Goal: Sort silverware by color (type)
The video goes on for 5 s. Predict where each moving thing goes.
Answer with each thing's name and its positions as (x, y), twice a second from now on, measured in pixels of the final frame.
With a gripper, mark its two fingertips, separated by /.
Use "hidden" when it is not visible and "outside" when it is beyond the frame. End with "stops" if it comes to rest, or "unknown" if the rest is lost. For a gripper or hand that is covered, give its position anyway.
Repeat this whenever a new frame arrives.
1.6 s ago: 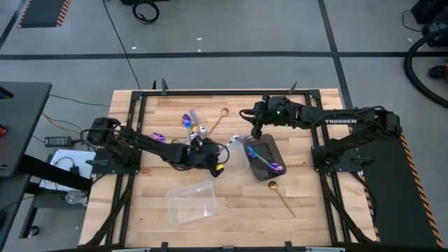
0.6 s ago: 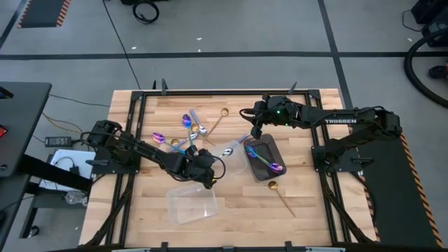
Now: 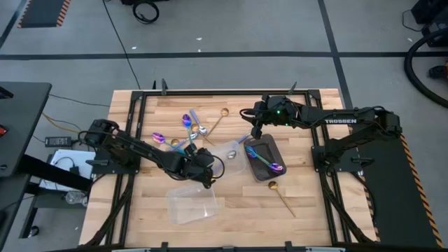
silver spoon with lavender handle: (183, 143) (183, 143) (183, 143) (183, 143) (183, 143) (182, 142) (182, 141) (181, 140) (183, 139) (190, 138) (198, 139)
iridescent rainbow spoon: (188, 130) (188, 130) (188, 130) (188, 130) (188, 130) (187, 128) (184, 123) (182, 118) (180, 115) stops
iridescent rainbow spoon: (170, 144) (170, 144) (170, 144) (169, 144) (168, 144) (167, 144) (164, 145) (162, 147) stops
robot's left gripper: (208, 157)/(213, 164) (201, 144)/(205, 149) (189, 138)/(193, 143) (178, 136)/(183, 140) (181, 137)/(184, 141) (180, 142)/(183, 146) (180, 143)/(182, 145) (181, 137)/(183, 139) (183, 140)/(185, 142) (188, 140)/(190, 142) (202, 137)/(203, 139)

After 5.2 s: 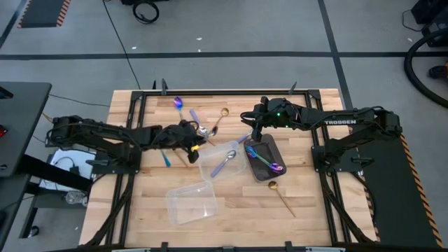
silver spoon with lavender handle: (202, 139) (206, 144) (209, 149) (211, 154) (213, 159) (215, 163) (217, 167) (220, 170) stops
robot's left gripper: (205, 139)/(206, 141) (209, 143)/(210, 145) (212, 150)/(213, 152) (219, 155)/(220, 157) (215, 159)/(216, 162) (212, 161)/(214, 165) (213, 161)/(215, 165) (204, 148)/(207, 153) (195, 139)/(199, 144) (187, 144)/(191, 147) (177, 150)/(181, 153)

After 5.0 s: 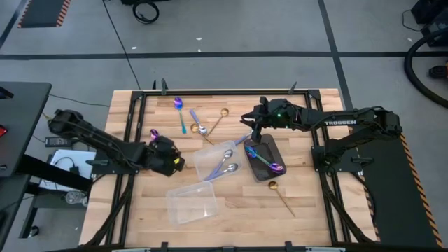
gold spoon: (178, 154) (178, 154) (178, 154) hidden hidden (176, 155) (176, 155) (176, 155) (177, 157) (178, 160) (178, 164)
robot's left gripper: (177, 150)/(181, 153) (176, 153)/(181, 155) (174, 158)/(180, 159) (173, 156)/(179, 156) (175, 152)/(181, 152) (174, 150)/(179, 151) (174, 152)/(175, 152) (177, 151)/(177, 151) (181, 154)/(181, 155) (183, 160)/(184, 161) (183, 162)/(183, 162)
robot's right gripper: (240, 121)/(241, 117) (240, 126)/(240, 121) (240, 128)/(241, 123) (240, 127)/(241, 122) (241, 128)/(241, 123) stops

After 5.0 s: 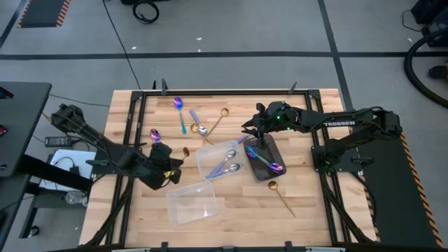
gold spoon: (178, 164) (186, 180) (190, 193) (191, 200) (191, 201) stops
robot's left gripper: (183, 162)/(183, 162) (191, 179)/(191, 179) (194, 190)/(194, 190) (195, 197)/(196, 197) (195, 198)/(195, 198) (193, 198)/(193, 198) (193, 198)/(194, 199) (195, 197)/(199, 202) (188, 175)/(193, 180) (180, 162)/(185, 166) (172, 159)/(178, 162)
robot's right gripper: (241, 131)/(241, 127) (241, 131)/(241, 127) (241, 131)/(241, 127) (241, 131)/(241, 127) (242, 132)/(242, 127) (260, 135)/(259, 130) (268, 132)/(267, 127) (264, 132)/(263, 127) (261, 132)/(260, 127) stops

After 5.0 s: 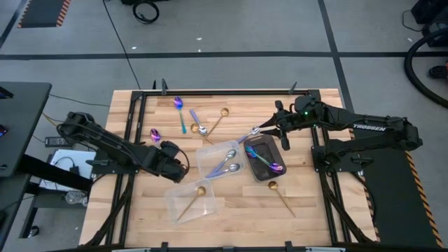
gold spoon: (282, 199) (282, 199) (282, 199) (282, 199) (282, 199) (282, 199) (281, 199) (275, 199) (262, 194) (248, 180) (238, 172)
robot's left gripper: (172, 159)/(178, 162) (193, 151)/(197, 156) (205, 153)/(207, 160) (208, 141)/(210, 148) (209, 139)/(211, 146) (209, 140)/(211, 147) (209, 141)/(212, 148) (211, 144)/(213, 151) (217, 154)/(218, 162) (226, 166)/(227, 173) (231, 166)/(232, 174)
robot's right gripper: (260, 132)/(259, 127) (258, 149)/(259, 144) (270, 178)/(272, 175) (278, 193)/(280, 189) (280, 197)/(283, 193) (280, 197)/(283, 193) (281, 198)/(282, 197) (270, 201)/(270, 200) (254, 193)/(254, 193) (237, 177)/(237, 176) (229, 170)/(229, 169)

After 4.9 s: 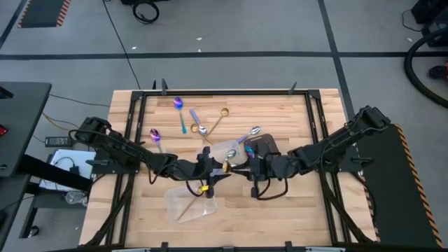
gold spoon: (239, 173) (236, 169) (234, 168) (234, 167) (221, 163) (200, 174) (191, 185) (186, 192) (185, 193) (188, 191) (189, 197)
robot's left gripper: (231, 167)/(231, 174) (232, 165)/(233, 173) (233, 165)/(234, 172) (233, 167)/(233, 168) (225, 164)/(226, 165) (197, 182)/(197, 183) (188, 201)/(188, 202) (180, 206)/(181, 207) (180, 206)/(181, 207) (181, 200)/(181, 201) (181, 209)/(181, 210)
robot's right gripper: (230, 170)/(230, 170) (227, 166)/(227, 165) (226, 165)/(226, 164) (226, 165)/(226, 163) (241, 166)/(240, 154) (255, 170)/(257, 158) (246, 181)/(248, 170) (242, 181)/(243, 170) (241, 183)/(242, 172) stops

